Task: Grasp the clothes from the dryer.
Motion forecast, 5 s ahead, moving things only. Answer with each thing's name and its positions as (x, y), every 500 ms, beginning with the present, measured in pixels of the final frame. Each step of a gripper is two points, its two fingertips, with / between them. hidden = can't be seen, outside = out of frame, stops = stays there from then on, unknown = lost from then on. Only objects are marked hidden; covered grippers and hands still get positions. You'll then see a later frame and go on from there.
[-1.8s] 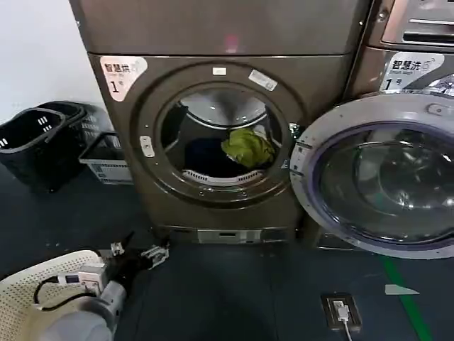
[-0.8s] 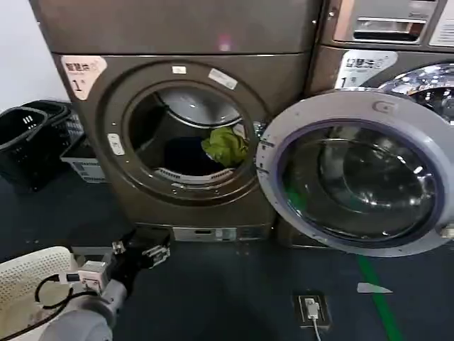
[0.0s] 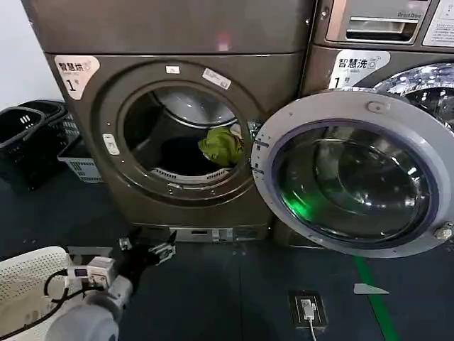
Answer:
dark navy garment: (187, 156) (184, 161) (182, 169) (181, 176) stops
robot's left gripper: (142, 229)/(168, 231) (143, 226)/(170, 228) (142, 225)/(169, 228) (145, 220)/(172, 223) (158, 198)/(183, 201) (171, 166)/(194, 168) (179, 142)/(200, 142) (188, 129)/(208, 130) (195, 135)/(213, 138) (217, 152)/(229, 164) (208, 170)/(213, 187)

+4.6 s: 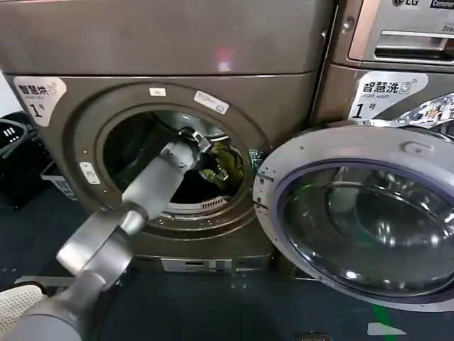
dark navy garment: (182, 178) (182, 178) (182, 178) (182, 178) (182, 178) (182, 178) (184, 178) (189, 179) (199, 176) (203, 170) (202, 162)
robot's left gripper: (217, 156)/(227, 170) (205, 172)/(209, 188) (190, 176)/(193, 193) (187, 184)/(189, 201) (186, 189)/(188, 206) (184, 199)/(185, 206) (185, 200)/(185, 200) (193, 195)/(193, 195) (207, 177)/(207, 177) (210, 152)/(210, 152) (197, 128)/(197, 128)

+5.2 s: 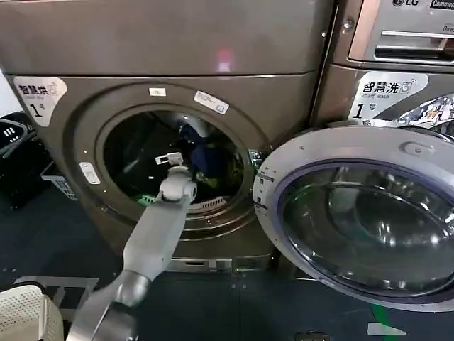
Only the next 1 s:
robot's left gripper: (187, 126)/(187, 126) (171, 131)/(171, 131) (170, 133)/(170, 133)

